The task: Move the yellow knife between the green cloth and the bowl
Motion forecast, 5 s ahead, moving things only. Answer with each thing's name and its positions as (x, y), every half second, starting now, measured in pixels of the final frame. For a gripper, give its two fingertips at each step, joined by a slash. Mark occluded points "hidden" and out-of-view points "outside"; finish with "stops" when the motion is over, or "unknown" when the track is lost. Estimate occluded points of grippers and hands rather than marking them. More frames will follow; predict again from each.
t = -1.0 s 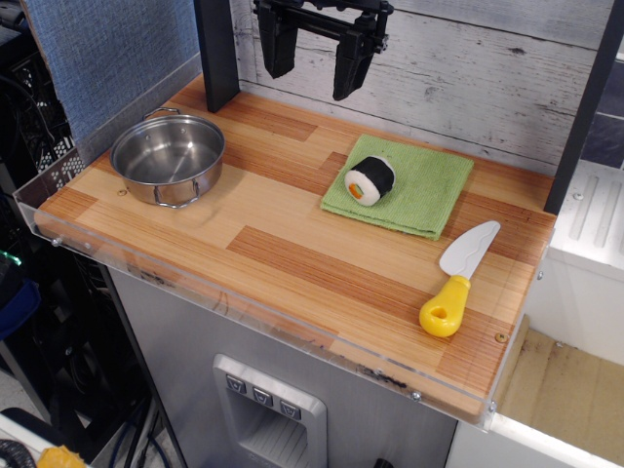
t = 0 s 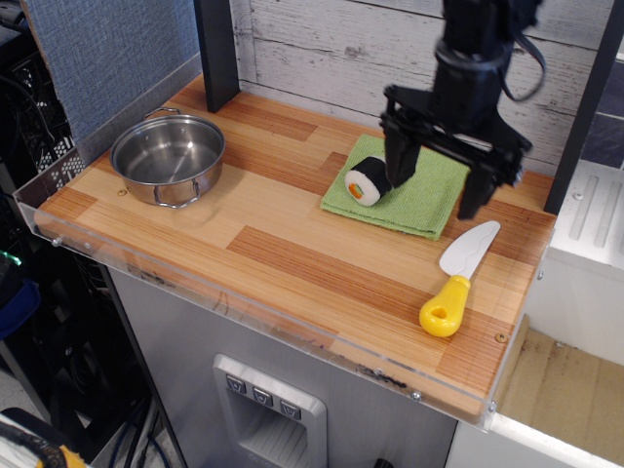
toy knife with yellow handle: (459, 278) (459, 278) (459, 278) (459, 278) (459, 278) (459, 278) (469, 280) (464, 235) (418, 173) (281, 150) (257, 162)
black robot gripper: (397, 185)/(466, 217) (449, 250)/(522, 285) (452, 266)/(526, 300) (444, 247)/(520, 283) (432, 198)/(511, 229) (407, 261)/(478, 297) (398, 292)/(456, 325) (408, 247)/(452, 270) (375, 175)/(414, 192) (249, 164)/(280, 174) (228, 178)/(255, 188)

